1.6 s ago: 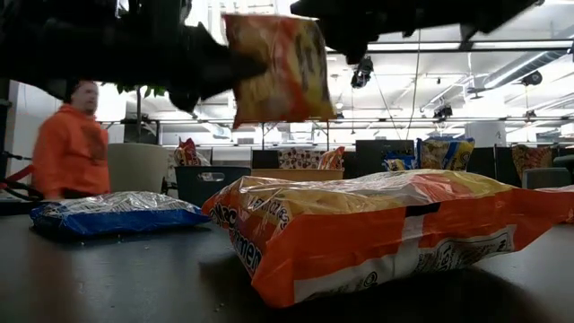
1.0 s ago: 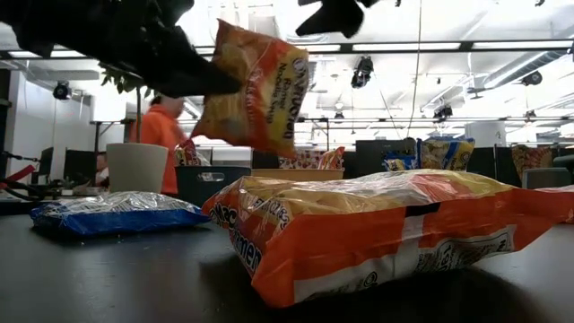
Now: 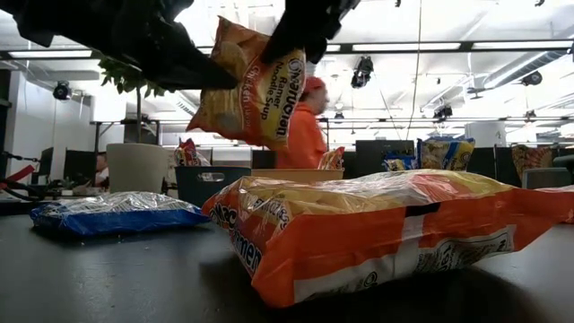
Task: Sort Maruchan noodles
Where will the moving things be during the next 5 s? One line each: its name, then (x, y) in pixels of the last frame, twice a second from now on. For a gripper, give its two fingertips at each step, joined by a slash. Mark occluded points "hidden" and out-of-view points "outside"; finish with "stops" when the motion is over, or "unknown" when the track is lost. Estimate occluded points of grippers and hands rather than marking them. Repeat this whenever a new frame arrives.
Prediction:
orange chicken ramen packet: (250, 86) (271, 94) (292, 103) (314, 127) (319, 155) (317, 176) hidden hidden hidden hidden hidden
left gripper: (239, 83)/(231, 78) (215, 66)/(212, 59) (192, 49)/(193, 39) (183, 44)/(186, 33) (185, 44)/(187, 33) (185, 44)/(187, 33) (185, 44)/(187, 33) (193, 66)/(194, 52) (200, 94)/(199, 61) outside outside
right gripper: (263, 62)/(274, 57) (281, 74)/(290, 71) (299, 86)/(307, 86) (320, 108)/(330, 109) (323, 135)/(335, 136) (316, 153)/(327, 155) (292, 126)/(308, 133) (233, 87)/(241, 99) (243, 108)/(246, 114) (249, 67)/(253, 74) (256, 55)/(260, 62)

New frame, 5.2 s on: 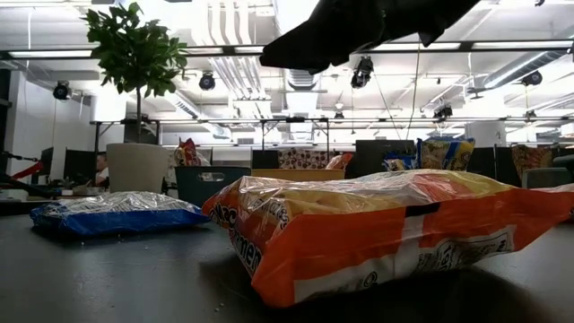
dark red ramen packet: hidden hidden hidden hidden hidden (121, 9) (132, 17) (150, 31) (169, 44) (180, 37) (188, 17)
right gripper: (260, 58)/(264, 66) (260, 61)/(265, 68) (262, 65)/(265, 72) (264, 67)/(267, 74) (262, 70)/(265, 77) (260, 73)/(264, 80) (265, 63)/(268, 73) (276, 46)/(276, 61) (286, 28)/(285, 49) outside outside

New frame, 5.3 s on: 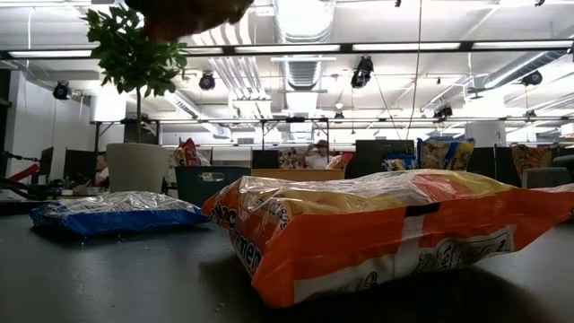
dark red ramen packet: (193, 4) hidden hidden hidden hidden (319, 150) (282, 160) (260, 169) (248, 179) (237, 189) (244, 185)
left gripper: outside outside outside outside outside (186, 45)/(182, 35) (194, 54)/(192, 42) (199, 47)/(198, 35) (202, 79)/(204, 69) (205, 121)/(209, 114) (205, 120)/(209, 112)
right gripper: outside outside outside outside outside (325, 121)/(334, 115) (293, 136)/(303, 131) (275, 120)/(281, 127) (261, 134)/(267, 144) (247, 157)/(254, 168) (273, 179)/(282, 186)

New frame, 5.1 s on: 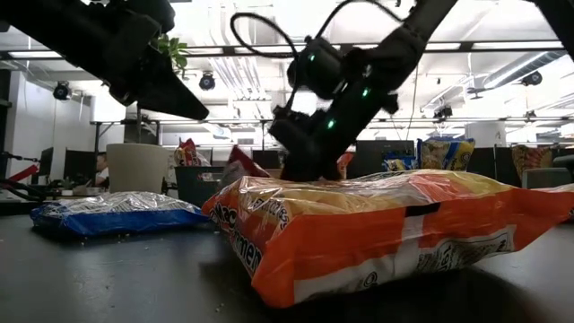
dark red ramen packet: (246, 184) (245, 187) (245, 188) (240, 190) (221, 193) (220, 193) (216, 190) (210, 185) (210, 184) (211, 181) (223, 149)
blue and white ramen packet: (119, 214) (119, 214) (119, 214) (115, 214) (92, 214) stops
left gripper: (205, 119)/(209, 112) (219, 118)/(225, 109) (240, 140)/(245, 133) (247, 164)/(252, 159) (201, 197)/(205, 191) (201, 199)/(206, 193) (201, 208)/(205, 201) (202, 202)/(208, 195) (205, 185)/(213, 179) (186, 99)/(190, 94) (175, 77)/(180, 71)
right gripper: (278, 184)/(288, 190) (261, 150)/(268, 156) (269, 116)/(275, 123) (276, 93)/(281, 100) (282, 109)/(287, 116) (262, 144)/(289, 157) (219, 165)/(270, 182) (196, 165)/(244, 184) (201, 165)/(245, 182) (195, 157)/(242, 167) (209, 128)/(243, 135)

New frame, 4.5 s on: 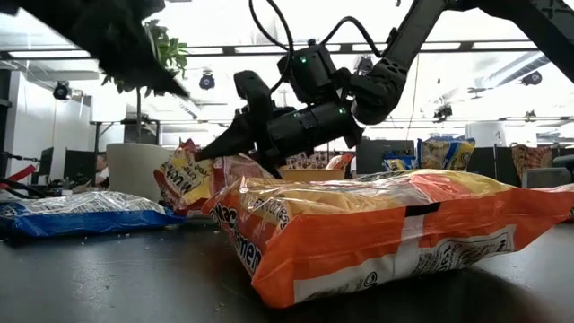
dark red ramen packet: (211, 181) (223, 149) (235, 116) (228, 129) (215, 154) (218, 164) stops
left gripper: (186, 99)/(190, 94) (175, 77)/(180, 71) (165, 55)/(169, 49) (162, 49)/(167, 38) (160, 48)/(168, 30) (160, 48)/(168, 30) (160, 48)/(168, 30) (162, 48)/(169, 32) (168, 48)/(172, 39) (178, 44)/(181, 36) (113, 128)/(119, 122)
right gripper: (195, 157)/(242, 167) (209, 128)/(243, 135) (223, 99)/(245, 103) (217, 116)/(236, 120) (205, 145)/(225, 148) (205, 152)/(230, 156) (209, 144)/(234, 147) (231, 116)/(252, 121) (272, 84)/(286, 94) (344, 87)/(351, 92) (330, 76)/(333, 96)

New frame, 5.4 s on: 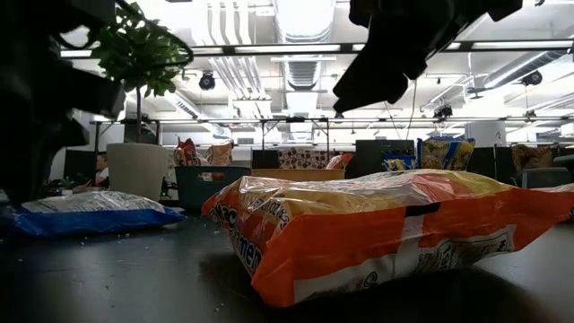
blue and white ramen packet: (91, 214) (213, 212) (213, 212) (213, 212) (215, 212) (224, 211) (226, 211) (226, 209) (227, 207) (228, 205) (229, 202)
left gripper: (20, 207)/(32, 202) (178, 132)/(186, 127) (176, 157)/(183, 151) (173, 182)/(181, 176) (174, 209)/(182, 202) (186, 219)/(193, 212) (188, 220)/(196, 214) (187, 220)/(195, 213) (186, 220)/(194, 212) stops
right gripper: (334, 92)/(336, 111) (330, 94)/(334, 112) (304, 127)/(325, 143) (278, 160)/(317, 174) (258, 178)/(311, 193) (255, 176)/(306, 189) (250, 169)/(298, 186) (245, 170)/(288, 185) (241, 172)/(277, 185) (238, 174)/(266, 184) (245, 177)/(258, 183)

